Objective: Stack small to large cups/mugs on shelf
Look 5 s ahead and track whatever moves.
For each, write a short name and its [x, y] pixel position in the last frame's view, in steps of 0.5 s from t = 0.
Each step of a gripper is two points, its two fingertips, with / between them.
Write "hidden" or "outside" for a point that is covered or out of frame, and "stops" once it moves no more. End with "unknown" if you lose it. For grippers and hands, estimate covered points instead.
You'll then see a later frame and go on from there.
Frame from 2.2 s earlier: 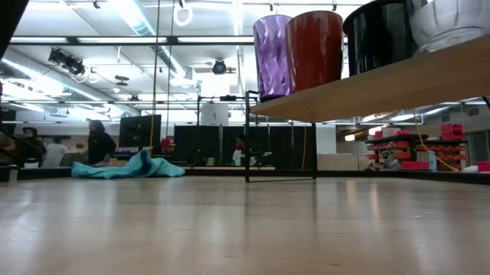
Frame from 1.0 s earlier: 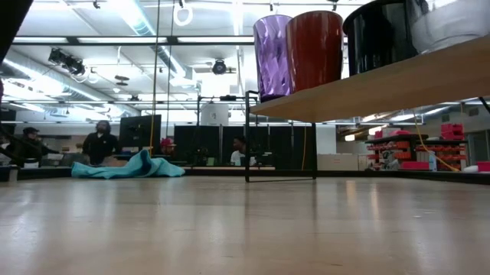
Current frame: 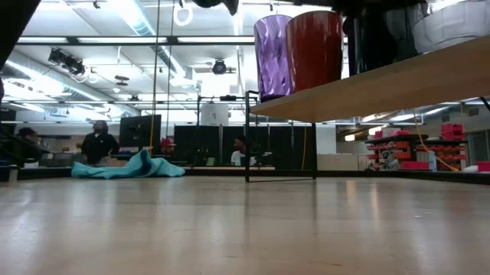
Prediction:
clear glass cup: [453, 15] [457, 15] [461, 15] [465, 15] [467, 14] stops
small white cup: [455, 26] [459, 26] [463, 26] [467, 27] stops
black robot gripper: [426, 2]/[421, 0] [430, 4]/[425, 2] [434, 7]/[430, 3] [439, 9]/[434, 5] [441, 9]/[437, 4] [444, 8]/[440, 3] [446, 8]/[442, 3] outside outside outside outside

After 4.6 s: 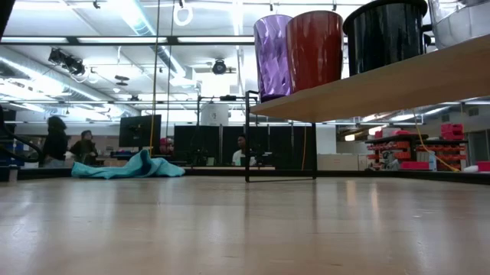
black robot gripper: outside outside outside outside outside outside [429, 2]/[424, 0] [405, 3]/[400, 0] outside outside outside

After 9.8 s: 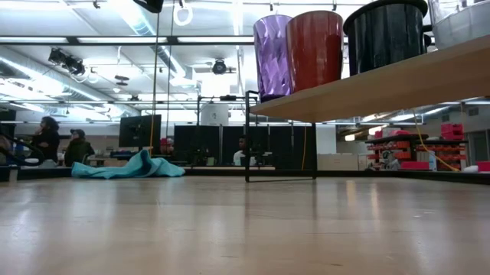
black robot gripper: outside outside outside [123, 2]/[121, 0] [134, 24]/[132, 21] [131, 42]/[129, 38] [119, 45]/[117, 41] [119, 52]/[116, 47] stops

